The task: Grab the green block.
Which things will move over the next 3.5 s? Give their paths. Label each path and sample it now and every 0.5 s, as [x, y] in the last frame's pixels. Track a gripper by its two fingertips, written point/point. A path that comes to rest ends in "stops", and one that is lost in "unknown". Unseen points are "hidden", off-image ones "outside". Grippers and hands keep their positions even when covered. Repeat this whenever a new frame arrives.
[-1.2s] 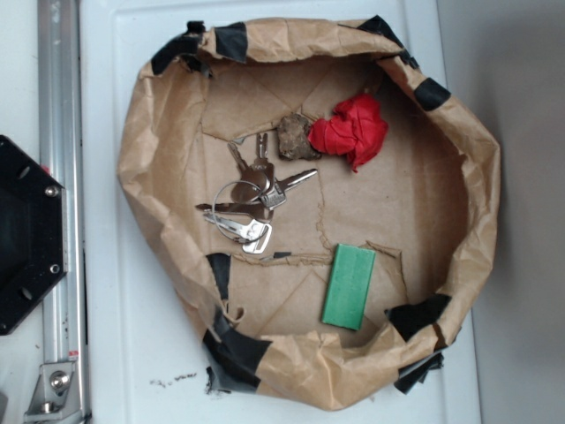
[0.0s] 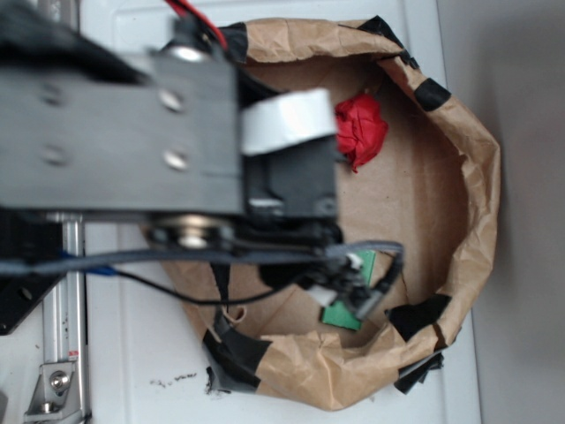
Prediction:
black robot gripper: [305, 163]/[282, 261] [343, 174]/[321, 268] [382, 185]/[360, 275] [375, 203]/[354, 291] [354, 227]/[336, 312] [352, 250]/[335, 328] [328, 223]/[306, 308] [297, 137]/[272, 239]

